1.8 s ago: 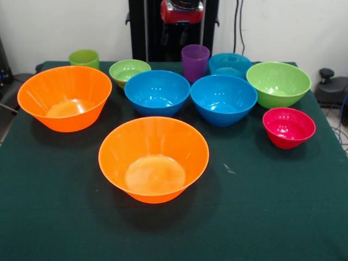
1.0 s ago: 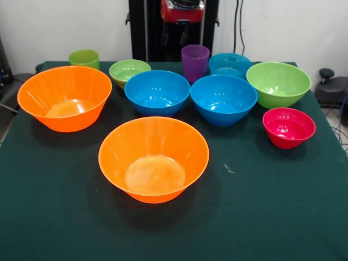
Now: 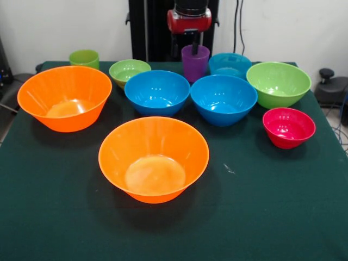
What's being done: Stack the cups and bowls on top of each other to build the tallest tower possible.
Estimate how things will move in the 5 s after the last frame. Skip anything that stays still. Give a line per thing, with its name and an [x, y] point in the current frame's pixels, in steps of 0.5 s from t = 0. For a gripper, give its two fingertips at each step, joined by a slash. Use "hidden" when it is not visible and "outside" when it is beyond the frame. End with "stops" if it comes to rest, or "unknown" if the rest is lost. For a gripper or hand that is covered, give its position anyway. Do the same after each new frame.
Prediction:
purple cup: [195, 64] [195, 64] [197, 64] [198, 64] [198, 64] [197, 64] [201, 63] [203, 63] [203, 62] [203, 53] [209, 31]
gripper: [193, 54]/[178, 55] [196, 55]/[182, 57] [203, 59]/[189, 61] [203, 65]/[189, 67] [200, 69]/[186, 71] [196, 70]/[186, 71] [190, 70]/[190, 70] [191, 69]/[191, 69] [190, 70]/[190, 70] [189, 57]/[189, 57] [196, 31]/[196, 31]

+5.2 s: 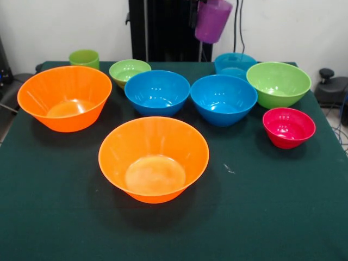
purple cup: [213, 21] [208, 3] [191, 6] [181, 20] [174, 43] [171, 64] [167, 65] [162, 53] [158, 46] [165, 59] [185, 82]
gripper: [198, 26]/[198, 26] [190, 7]/[190, 7] [172, 7]/[172, 7] [163, 26]/[163, 26] [158, 49]/[158, 49] [155, 72]/[155, 72] [152, 74]/[152, 74] [144, 59]/[144, 59] [141, 54]/[141, 54] [143, 66]/[143, 66] [167, 92]/[167, 92]

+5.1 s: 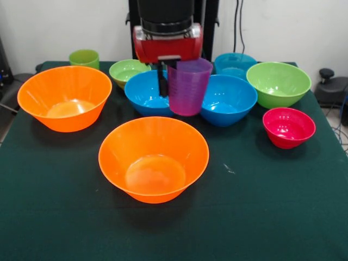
purple cup: [189, 86] [195, 104] [182, 110] [168, 114] [164, 125] [162, 135] [164, 144] [162, 151] [161, 151] [158, 151] [151, 150]
gripper: [170, 95]/[170, 95] [183, 117]/[183, 117] [166, 119]/[166, 119] [151, 123]/[151, 123] [148, 134]/[148, 134] [146, 145]/[146, 145] [148, 153]/[148, 153] [147, 160]/[147, 160] [146, 161]/[146, 161] [144, 161]/[144, 161] [135, 160]/[135, 160]

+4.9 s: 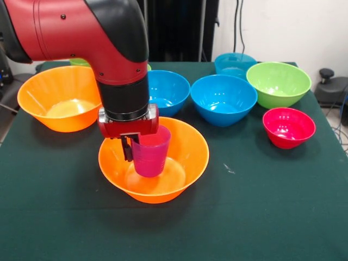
purple cup: [151, 150] [153, 151] [157, 153] [158, 154] [157, 154] [157, 154] [155, 156] [152, 158] stops
gripper: [135, 160]/[135, 160] [138, 161]/[138, 161] [143, 164]/[143, 164] [143, 165]/[143, 165] [143, 165]/[143, 165] [143, 165]/[143, 165] [142, 165]/[142, 165] [152, 164]/[131, 167] [153, 165]/[132, 167] [146, 163]/[124, 164] [131, 154]/[107, 155]

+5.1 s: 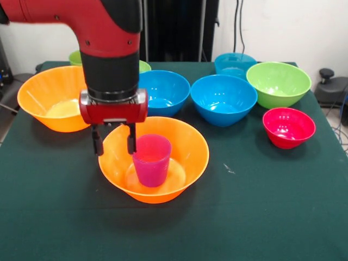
gripper: [131, 154]/[107, 155] [122, 132]/[97, 132] [120, 102]/[94, 101] [147, 94]/[121, 93] [159, 94]/[134, 94] [156, 93]/[131, 93] [155, 94]/[131, 95] [161, 91]/[140, 97] [158, 87]/[140, 96] [161, 91]/[144, 100] [151, 98]/[135, 107]

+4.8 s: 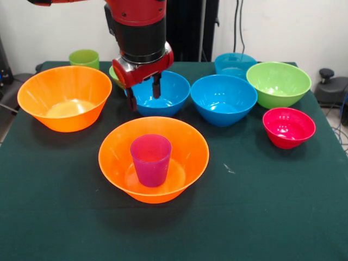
gripper: [156, 98]/[140, 107] [140, 96]/[123, 105] [130, 86]/[112, 94] [132, 83]/[116, 90] [135, 85]/[120, 93] [130, 86]/[115, 94] [131, 88]/[116, 95] [131, 92]/[116, 100] [132, 98]/[119, 106] stops

